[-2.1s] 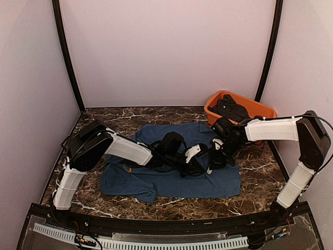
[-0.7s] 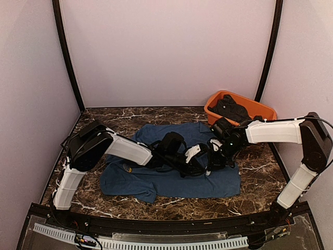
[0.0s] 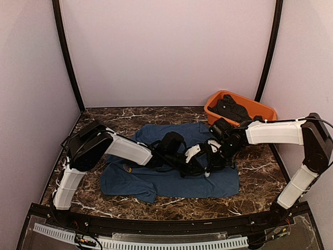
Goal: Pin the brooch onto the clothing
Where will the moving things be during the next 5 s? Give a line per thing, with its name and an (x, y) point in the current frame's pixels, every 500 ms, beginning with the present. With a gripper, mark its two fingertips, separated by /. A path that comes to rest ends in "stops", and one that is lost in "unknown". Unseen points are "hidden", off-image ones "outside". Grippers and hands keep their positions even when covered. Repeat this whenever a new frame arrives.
robot's right gripper: (207, 171)/(208, 171) (212, 169)/(213, 169) (211, 167)/(212, 167) (210, 168)/(211, 168) (209, 170)/(210, 170) (208, 169)/(209, 169) (209, 171)/(209, 171) (210, 173)/(211, 173) (208, 175)/(209, 175) (209, 176)/(209, 175) (208, 178)/(209, 177)

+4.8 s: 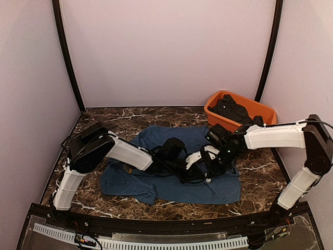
robot's left gripper: (203, 176)/(203, 176) (202, 176)/(202, 176) (202, 176)/(202, 176) (202, 175)/(202, 175) (201, 174)/(201, 174) (201, 174)/(201, 174) (201, 169)/(202, 170) (197, 152)/(201, 161) (197, 161)/(199, 175) (200, 164)/(201, 181) (200, 171)/(200, 185)

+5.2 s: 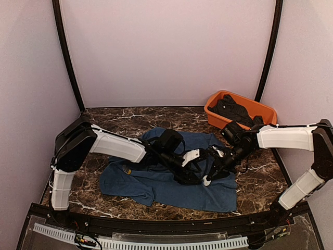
robot's left gripper: (201, 172)/(200, 183) (200, 179)/(200, 182) (200, 180)/(200, 181) (200, 181)/(200, 182) (200, 180)/(200, 184) (199, 173)/(198, 184) (197, 175)/(195, 187) (203, 173)/(201, 184) (202, 176)/(200, 187) (201, 178)/(200, 187) (200, 179)/(199, 186)

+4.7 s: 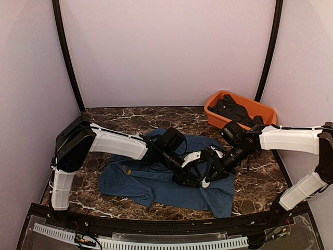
white round brooch: (205, 182) (206, 182) (206, 182) (207, 182) (207, 183) (207, 183) (209, 182) (210, 180) (210, 177) stops
robot's left gripper: (201, 178)/(199, 187) (200, 180)/(200, 185) (201, 182)/(201, 183) (201, 183)/(201, 183) (202, 184)/(202, 184) (202, 184)/(202, 185) (204, 183)/(204, 183) (205, 181)/(205, 182) (206, 178)/(205, 182) (205, 177)/(204, 180) (205, 177)/(205, 177)

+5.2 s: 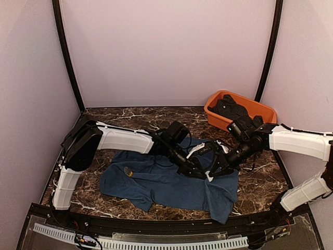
white round brooch: (209, 176) (209, 178) (210, 178) (210, 178) (211, 177) (211, 177) (210, 179) (208, 181) (206, 184) stops
robot's left gripper: (205, 177)/(205, 177) (203, 171)/(203, 177) (198, 167)/(199, 177) (203, 161)/(204, 177) (202, 169)/(203, 185) (205, 177)/(205, 178) (204, 178)/(204, 178) (204, 180)/(204, 180) (204, 182)/(204, 182) (204, 183)/(204, 183) (204, 179)/(205, 184)
robot's right gripper: (209, 175)/(210, 175) (210, 177)/(211, 177) (211, 177)/(212, 177) (212, 176)/(213, 177) (212, 175)/(212, 175) (213, 175)/(213, 175) (211, 179)/(212, 179) (209, 181)/(210, 181) (206, 183)/(207, 184) stops

